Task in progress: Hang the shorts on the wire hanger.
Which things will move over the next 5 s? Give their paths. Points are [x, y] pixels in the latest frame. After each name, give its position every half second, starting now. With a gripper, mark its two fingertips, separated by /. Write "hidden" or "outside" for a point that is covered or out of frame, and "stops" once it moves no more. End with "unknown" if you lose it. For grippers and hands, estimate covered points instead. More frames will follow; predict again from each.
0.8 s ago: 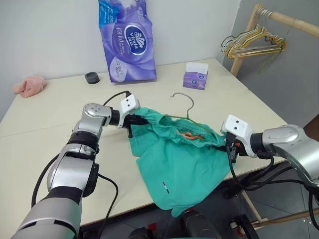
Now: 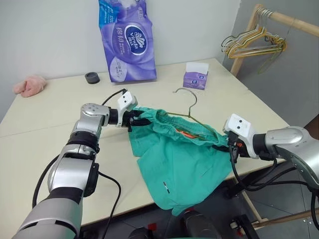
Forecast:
teal green shorts: [178, 156] [184, 153] [219, 145] [276, 136] [313, 140] [315, 143] [315, 144] [315, 144] [315, 144] [317, 156] [318, 172]
olive green wire hanger with metal hook: [187, 122] [201, 116] [243, 104] hidden hidden hidden hidden hidden hidden hidden hidden
left gripper: [145, 112]/[152, 122] [144, 102]/[149, 116] [173, 95]/[177, 111] [217, 98]/[220, 119] [251, 98]/[252, 122] [261, 95]/[261, 120] [276, 91]/[275, 118] [280, 83]/[282, 109] [282, 72]/[286, 98] [212, 78]/[223, 94] [131, 97]/[149, 100]
right gripper: [212, 143]/[211, 146] [221, 143]/[219, 146] [259, 142]/[257, 144] [310, 141]/[309, 143] outside outside outside outside outside outside [242, 87]/[218, 94]

